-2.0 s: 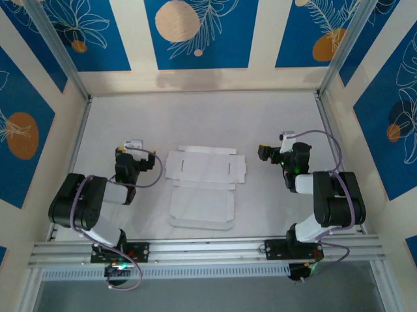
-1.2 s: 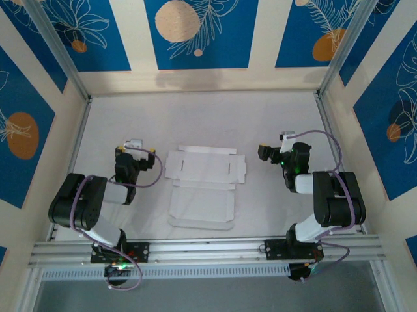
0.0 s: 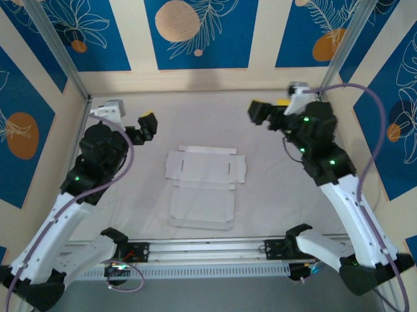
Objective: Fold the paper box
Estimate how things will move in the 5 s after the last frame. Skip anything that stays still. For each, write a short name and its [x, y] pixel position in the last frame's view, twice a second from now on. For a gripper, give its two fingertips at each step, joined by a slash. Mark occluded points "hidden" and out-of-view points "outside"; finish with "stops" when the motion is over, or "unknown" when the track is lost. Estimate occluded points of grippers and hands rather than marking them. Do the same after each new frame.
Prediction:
white paper box: [204, 186] [204, 186] [204, 186] [204, 185] [204, 182] [201, 181] [197, 179] [191, 175] [192, 166] [187, 164] [184, 159]
robot's left gripper: [123, 114]/[150, 112] [165, 172]/[177, 167] [190, 188]/[194, 187] [190, 194]/[193, 193] [190, 188]/[192, 188] [185, 187]/[188, 187] [182, 186]/[185, 185] [177, 183]/[181, 183] [159, 146]/[170, 141] [177, 133]/[182, 122] [180, 124]/[181, 122]
robot's right gripper: [252, 101]/[277, 101] [224, 129]/[241, 124] [211, 143]/[221, 136] [211, 143]/[221, 138] [211, 141]/[221, 138] [213, 144]/[224, 143] [212, 148]/[219, 148] [215, 144]/[216, 143] [215, 135]/[215, 134] [207, 136]/[207, 135] [204, 133]/[204, 132]

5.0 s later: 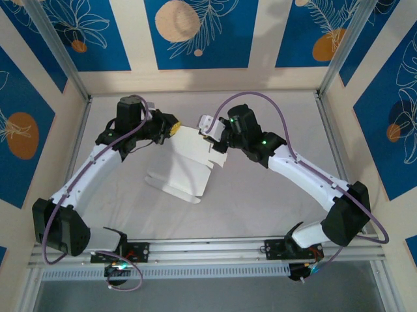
white paper box: [184, 159] [180, 162] [180, 165] [180, 164] [180, 162] [180, 161] [176, 160] [172, 160] [173, 157] [177, 149] [179, 136]
robot's left gripper: [180, 124]/[181, 122] [176, 129]/[176, 129] [175, 132]/[175, 132] [174, 130]/[174, 130] [172, 128]/[172, 128] [171, 130]/[171, 130] [170, 129]/[170, 129] [171, 129]/[171, 129] [168, 126]/[168, 126] stops
robot's right gripper: [204, 134]/[204, 132] [214, 127]/[223, 117] [212, 141]/[219, 148] [207, 139]/[216, 149] [208, 127]/[212, 132] [201, 136]/[207, 142] [202, 137]/[208, 143] [195, 136]/[201, 144] [194, 127]/[198, 135] [194, 121]/[195, 124] [197, 116]/[203, 128]

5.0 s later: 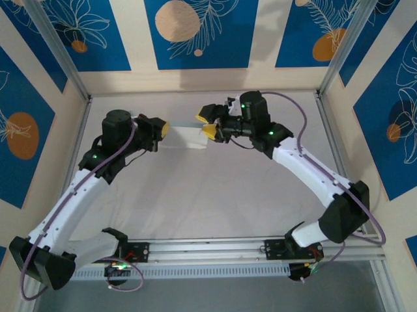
white paper box: [179, 136] [180, 135] [182, 161] [184, 164] [185, 168] stops
robot's left gripper: [168, 124]/[168, 123] [165, 112]/[165, 112] [181, 128]/[181, 128] [181, 130]/[181, 130] [180, 136]/[180, 136] [180, 137]/[180, 137] [180, 137]/[180, 137] [181, 138]/[181, 138] [180, 139]/[180, 139] [181, 140]/[181, 140] [184, 137]/[184, 137]
robot's right gripper: [197, 116]/[202, 128] [240, 114]/[249, 122] [234, 141]/[245, 146] [216, 164]/[225, 164] [209, 170]/[220, 169] [209, 169]/[218, 169] [211, 167]/[214, 167] [206, 168]/[211, 167] [200, 166]/[206, 165] [198, 166]/[206, 165] [206, 152]/[216, 150]

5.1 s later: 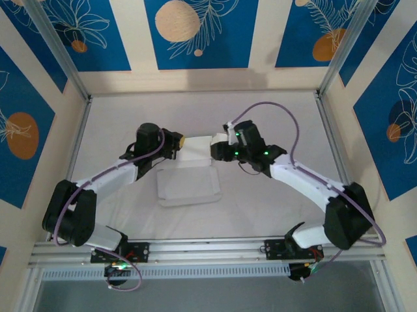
white paper box: [188, 168] [188, 169] [188, 171] [188, 173] [186, 179] [186, 181] [186, 183] stops
robot's left gripper: [185, 137]/[185, 137] [186, 141]/[186, 141] [184, 147]/[184, 147] [185, 147]/[185, 147] [184, 146]/[184, 146] [185, 149]/[185, 149] [184, 155]/[184, 155] [181, 162]/[181, 162] stops
robot's right gripper: [212, 149]/[222, 148] [237, 147]/[248, 144] [226, 155]/[235, 148] [217, 159]/[222, 154] [205, 166]/[210, 160] [208, 172]/[212, 164] [214, 177]/[218, 169] [226, 172]/[230, 159] [226, 179]/[229, 167] [215, 181]/[217, 169] [227, 168]/[231, 154]

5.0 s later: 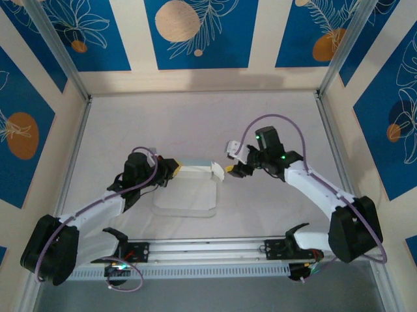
white paper box: [186, 187] [185, 187] [184, 187] [183, 194] [180, 199] [177, 201] [184, 181] [186, 176] stops
robot's left gripper: [181, 165]/[181, 165] [181, 164]/[181, 164] [181, 164]/[181, 164] [180, 164]/[180, 164] [181, 164]/[181, 164] [179, 166]/[179, 166] [182, 150]/[182, 150] [182, 153]/[182, 153] stops
robot's right gripper: [227, 168]/[230, 155] [225, 175]/[227, 163] [215, 181]/[216, 168] [213, 177]/[214, 165] [211, 177]/[212, 165] [208, 189]/[211, 177] [207, 173]/[212, 161] [210, 169]/[216, 159] [223, 158]/[229, 148] [216, 171]/[220, 160] [211, 169]/[215, 158]

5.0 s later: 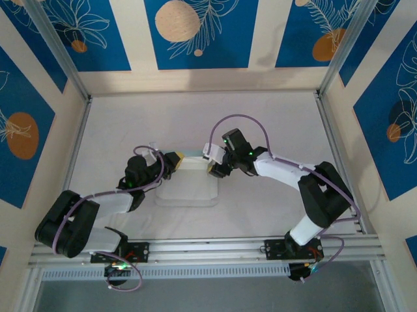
white paper box: [187, 177] [186, 175] [187, 173] [187, 171] [187, 168] [195, 179] [202, 190] [205, 193] [204, 194] [202, 195] [207, 195]
robot's left gripper: [183, 155]/[183, 155] [183, 155]/[183, 155] [183, 154]/[183, 154] [181, 154]/[181, 154] [184, 155]/[184, 155] [179, 141]/[180, 137] [183, 165]/[191, 159] [183, 170]/[195, 166] [186, 167]/[200, 163] [187, 172]/[197, 169] [188, 177]/[193, 176]
robot's right gripper: [210, 169]/[215, 158] [207, 166]/[212, 156] [208, 157]/[211, 152] [205, 151]/[208, 148] [206, 145]/[209, 143] [209, 152]/[210, 150] [208, 161]/[208, 159] [205, 162]/[206, 161] [202, 163]/[203, 162] [200, 165]/[202, 161] [199, 167]/[202, 161]

